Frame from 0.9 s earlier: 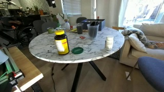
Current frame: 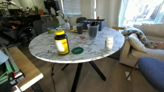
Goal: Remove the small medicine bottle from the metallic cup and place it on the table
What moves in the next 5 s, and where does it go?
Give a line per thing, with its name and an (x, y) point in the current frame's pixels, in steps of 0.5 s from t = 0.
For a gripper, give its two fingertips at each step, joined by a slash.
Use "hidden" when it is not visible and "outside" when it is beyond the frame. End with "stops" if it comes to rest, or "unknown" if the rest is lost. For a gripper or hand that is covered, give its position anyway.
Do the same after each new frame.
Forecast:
gripper: (57, 16)/(51, 15) (59, 16)/(50, 15) (59, 14)/(49, 14) (59, 16)/(48, 16) (61, 20)/(50, 21) (62, 24)/(56, 25) (63, 26)/(57, 27) (63, 28)/(58, 29) (64, 30)/(59, 31) (63, 31)/(59, 32) (63, 30)/(60, 30)

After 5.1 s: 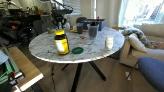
small white medicine bottle: (60, 27) (54, 21) (46, 16) (47, 18) (59, 23) hidden hidden hidden hidden hidden hidden
gripper: (62, 29)/(59, 30) (56, 16)/(52, 16) (46, 13)/(42, 13) (48, 13)/(44, 13) (62, 17)/(59, 18) (64, 19)/(61, 19) (62, 21)/(59, 21) (60, 27)/(58, 27) (61, 27)/(58, 27) (60, 27)/(58, 27) (62, 21)/(56, 22)

